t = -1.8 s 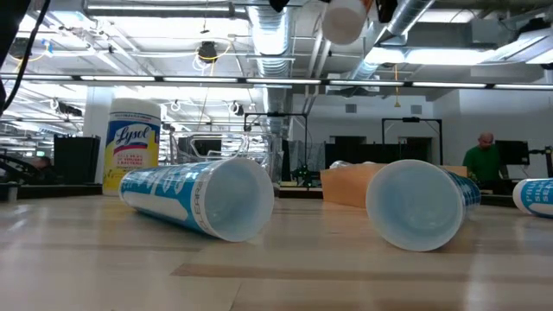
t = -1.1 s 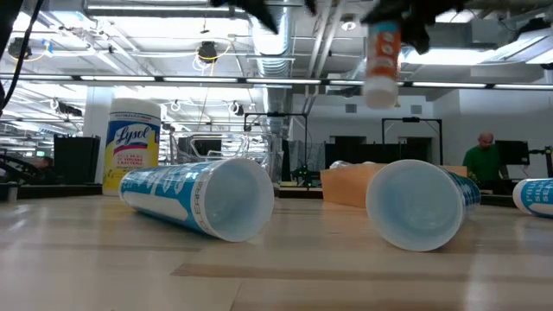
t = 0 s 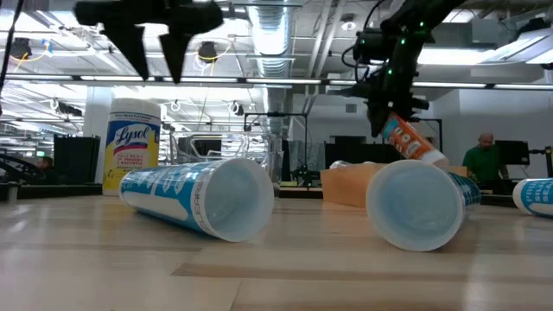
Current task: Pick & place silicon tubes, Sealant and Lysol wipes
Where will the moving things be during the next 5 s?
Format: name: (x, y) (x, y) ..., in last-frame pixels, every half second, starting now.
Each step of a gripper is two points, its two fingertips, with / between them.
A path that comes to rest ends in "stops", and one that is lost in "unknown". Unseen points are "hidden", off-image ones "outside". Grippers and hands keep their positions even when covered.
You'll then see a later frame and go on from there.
orange sealant tube: (413, 144) (414, 161) (414, 163) hidden hidden hidden hidden hidden hidden hidden hidden
robot's left gripper: (143, 79)/(171, 83) (114, 82)/(144, 83) (111, 83)/(141, 83) (113, 83)/(143, 83) (112, 83)/(141, 83) (135, 77)/(164, 65) (129, 90)/(168, 63) (129, 84)/(176, 47) (124, 86)/(173, 50) (117, 93)/(162, 60) (106, 103)/(148, 76)
robot's right gripper: (373, 136)/(385, 138) (375, 158)/(388, 157) (378, 160)/(394, 159) (386, 161)/(405, 158) (393, 152)/(412, 147) (434, 77)/(452, 81) (483, 53)/(490, 67) outside/(486, 39) (525, 5)/(500, 61) outside outside

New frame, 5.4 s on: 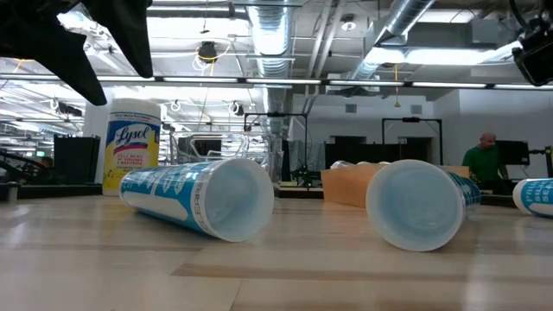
blue silicone tube: (537, 197) (537, 197) (537, 197) (541, 197) (534, 198) (532, 198) (513, 167) (467, 87) (422, 7) hidden hidden
robot's left gripper: (104, 103)/(144, 77) (96, 105)/(137, 80) (89, 107)/(128, 83) (89, 107)/(128, 83) (85, 107)/(124, 83) (86, 107)/(125, 82) (90, 105)/(126, 79) (118, 93)/(150, 59) outside outside outside
robot's right gripper: outside outside outside outside outside outside (548, 219)/outside (462, 93)/(484, 107) outside/(374, 19) outside outside

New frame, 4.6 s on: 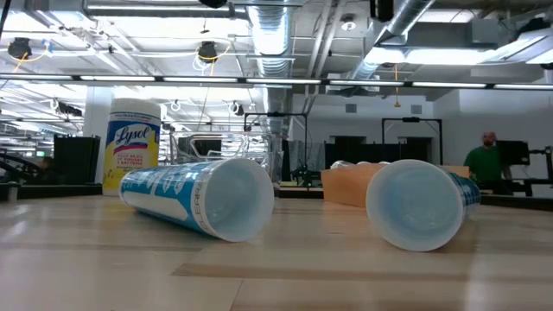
blue silicone tube: hidden hidden hidden hidden hidden hidden hidden (237, 82) (231, 115) (224, 148) hidden
robot's left gripper: outside outside outside outside outside outside (255, 41)/(272, 20) (241, 87)/(259, 77) (234, 139)/(253, 134) (226, 164)/(245, 162) (222, 183)/(245, 181)
robot's right gripper: outside outside outside outside outside outside outside/(323, 17) (397, 12)/(409, 36) (405, 11)/(418, 35) (406, 5)/(418, 31) (407, 2)/(419, 29)

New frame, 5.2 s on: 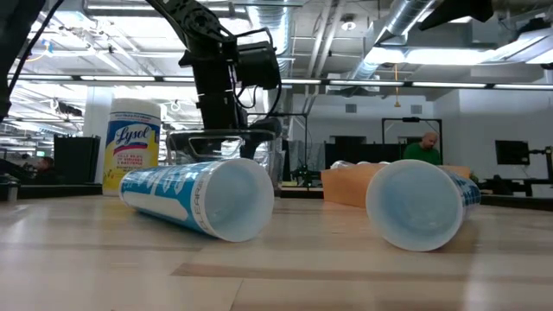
blue silicone tube: (199, 198) (199, 198) (199, 198) (201, 198) (203, 199) (192, 199) (167, 134) (134, 24) (222, 40) (227, 86) (218, 136)
robot's left gripper: (221, 184)/(249, 181) (248, 88)/(274, 74) (183, 85)/(231, 77) (131, 129)/(199, 129) (122, 174)/(193, 176) (119, 230)/(194, 229) (108, 225)/(167, 225) (112, 54)/(164, 61) (213, 63)/(239, 61) (219, 95)/(239, 97) (216, 151)/(237, 153)
robot's right gripper: (407, 1)/(419, 29) (407, 1)/(419, 29) (409, 3)/(419, 29) (416, 2)/(423, 29) (422, 1)/(427, 28) (424, 3)/(428, 29) (424, 4)/(428, 30) (422, 5)/(427, 30) (421, 3)/(427, 29) outside/(421, 23) outside/(421, 22)

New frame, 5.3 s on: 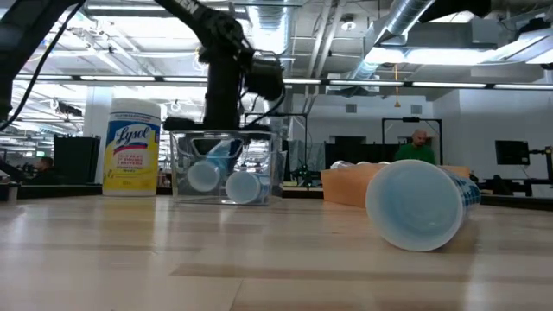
blue silicone tube: (213, 167) (213, 178) (213, 185) stops
blue silicone tube: (423, 204) (423, 204) (423, 204) (423, 204) (423, 204) (423, 204) (423, 204) (423, 204) (434, 205) (460, 207) (484, 192)
robot's left gripper: (206, 173)/(227, 175) (209, 182)/(230, 183) (207, 184)/(239, 184) (237, 99)/(267, 88) (196, 55)/(220, 43) (170, 61)/(187, 42) (164, 67)/(178, 46) stops
robot's right gripper: outside/(419, 21) outside/(417, 24) outside/(416, 22) outside/(419, 20) outside/(437, 27) (420, 27)/(480, 57) (432, 138)/(511, 145) (415, 190)/(485, 192) (421, 220)/(488, 216) (419, 221)/(480, 215) (418, 221)/(460, 218)

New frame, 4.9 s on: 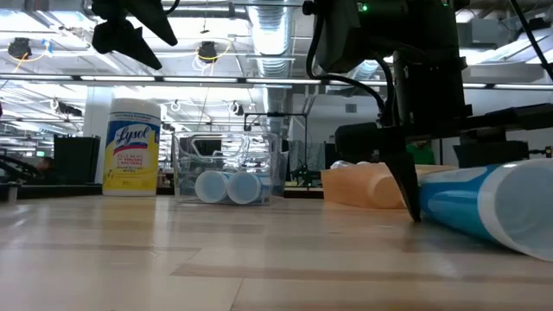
blue silicone tube: (499, 207) (420, 130) (341, 52) (290, 3) hidden hidden hidden (239, 44) (241, 72) (235, 116) (228, 142)
robot's left gripper: (163, 67)/(176, 45) (162, 67)/(173, 43) (194, 32)/outside (247, 8)/outside (258, 6)/outside outside outside (261, 28)/(272, 2) (234, 92)/(250, 77) (238, 122)/(256, 116) (225, 159)/(245, 157)
robot's right gripper: (418, 221)/(461, 218) (364, 135)/(402, 143) (296, 11)/(316, 32) outside/(272, 7) outside outside outside outside/(295, 0) outside/(379, 22) (377, 20)/(399, 42) (383, 22)/(406, 42)

